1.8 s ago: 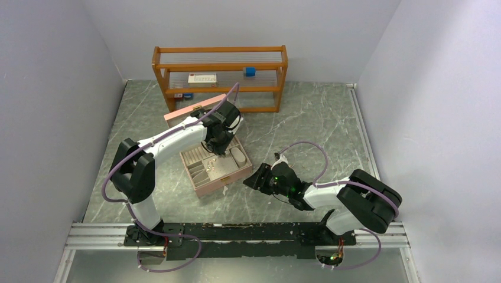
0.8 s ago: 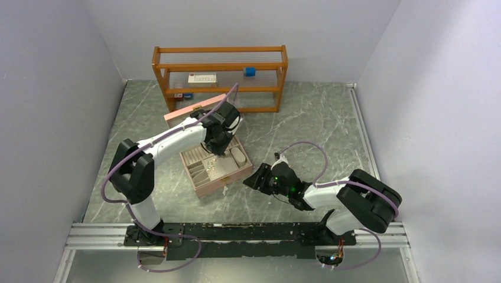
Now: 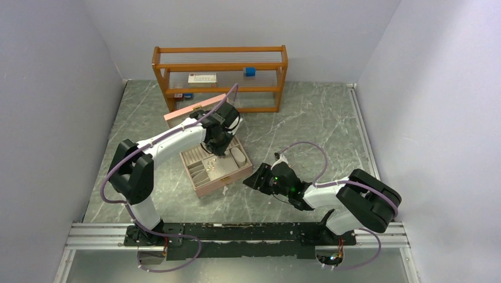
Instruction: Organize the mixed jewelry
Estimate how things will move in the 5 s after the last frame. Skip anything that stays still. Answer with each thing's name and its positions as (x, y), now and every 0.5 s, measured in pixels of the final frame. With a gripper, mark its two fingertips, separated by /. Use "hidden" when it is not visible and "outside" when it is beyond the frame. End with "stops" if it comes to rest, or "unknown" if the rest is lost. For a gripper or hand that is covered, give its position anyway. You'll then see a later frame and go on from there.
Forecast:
robot's left gripper: (219, 156)/(221, 156) (219, 156)/(221, 157) (217, 155)/(222, 158) (217, 150)/(227, 155) (208, 137)/(227, 146) (203, 149)/(221, 157) (217, 151)/(233, 157) (222, 143)/(237, 148) stops
robot's right gripper: (244, 181)/(252, 184) (244, 181)/(252, 184) (244, 181)/(252, 184) (244, 181)/(252, 184) (247, 176)/(254, 178) (279, 155)/(296, 162) (289, 156)/(308, 163) (291, 163)/(301, 166) (289, 165)/(293, 166) (288, 161)/(292, 162) (290, 162)/(293, 162)

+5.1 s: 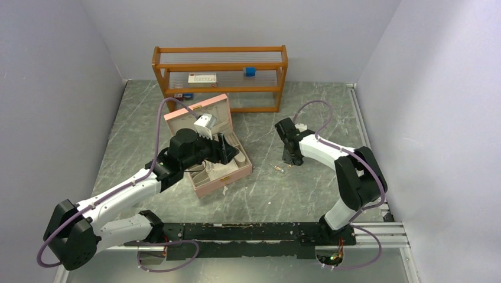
small gold earring: (290, 166) (288, 163) (279, 152) (262, 116) (257, 113) (256, 116) (254, 118) (254, 119) (255, 126) stops
robot's left gripper: (225, 146)/(238, 150) (225, 146)/(238, 150) (230, 143)/(245, 147) (249, 127)/(255, 123) (253, 122)/(253, 116) (255, 122)/(253, 117) (255, 122)/(254, 118) (256, 125)/(254, 118) (256, 130)/(255, 124) (256, 131)/(256, 129) (256, 130)/(255, 129)
robot's right gripper: (290, 163)/(292, 163) (291, 163)/(291, 163) (280, 148)/(280, 148) (264, 114)/(264, 114) (260, 110)/(260, 110) (257, 113)/(257, 113) (256, 116)/(256, 116) (256, 117)/(256, 117) (256, 124)/(256, 124) stops

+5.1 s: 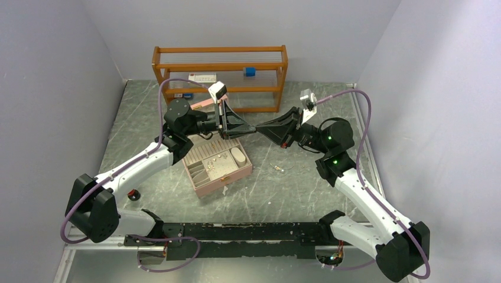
small gold earring: (256, 129) (245, 127) (227, 140) (216, 158) (215, 163) stops
robot's left gripper: (255, 130)/(255, 129) (243, 126)/(243, 125) (222, 142)/(223, 142) (215, 157)/(216, 158) (215, 161)/(217, 162) (215, 163)/(217, 164) stops
robot's right gripper: (256, 127)/(256, 126) (259, 131)/(264, 123) (258, 163)/(263, 163) (252, 169)/(258, 171) (246, 171)/(251, 174) stops

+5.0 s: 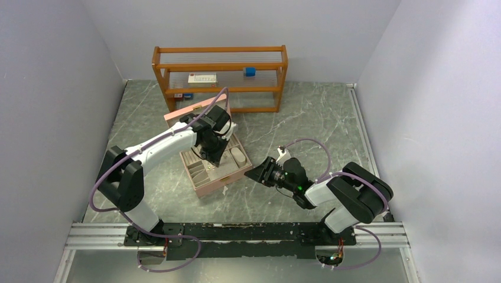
robot's left gripper: (217, 165)/(218, 165) (217, 162)/(218, 162) (217, 162)/(218, 163) (217, 164)/(218, 165) (217, 164)/(219, 165) (217, 165)/(221, 167) (215, 162)/(223, 166) (211, 141)/(228, 148) (219, 139)/(235, 147) (233, 143)/(245, 150) (228, 141)/(241, 147)
robot's right gripper: (245, 173)/(250, 175) (245, 173)/(250, 175) (245, 174)/(250, 176) (245, 174)/(250, 177) (245, 174)/(250, 177) (245, 174)/(250, 177) (246, 172)/(251, 174) (261, 155)/(269, 158) (299, 148)/(312, 157) (309, 161)/(316, 166) (307, 165)/(312, 168)

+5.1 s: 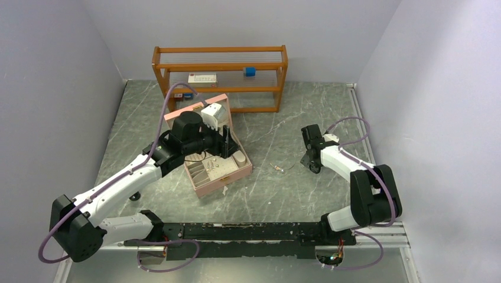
small gold earring: hidden hidden (301, 166) (301, 166) hidden hidden (283, 148) (269, 145) (255, 141) stops
robot's left gripper: (226, 141)/(239, 147) (221, 140)/(235, 146) (221, 140)/(235, 147) (221, 140)/(235, 147) (221, 141)/(235, 147) (221, 141)/(235, 147) (221, 141)/(238, 148) (233, 135)/(245, 138) (249, 137)/(253, 136) (257, 137)/(259, 137) (258, 136)/(258, 136)
robot's right gripper: (307, 165)/(311, 168) (307, 165)/(310, 167) (305, 164)/(308, 166) (301, 161)/(307, 165) (301, 166)/(302, 167) (301, 166)/(302, 166) (295, 157)/(295, 157) (267, 142)/(267, 142) (256, 140)/(256, 140) stops

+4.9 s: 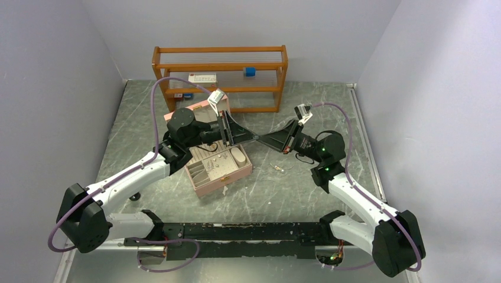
small gold earring: (256, 138) hidden hidden hidden hidden hidden (222, 162) stops
robot's left gripper: (258, 136)/(258, 137) (257, 136)/(257, 136) (244, 135)/(244, 135) (227, 148)/(228, 149) (223, 157)/(224, 157) stops
robot's right gripper: (257, 137)/(257, 137) (257, 137)/(257, 137) (259, 142)/(259, 144) (253, 159)/(259, 162) (252, 177)/(259, 180) (245, 177)/(251, 179) stops

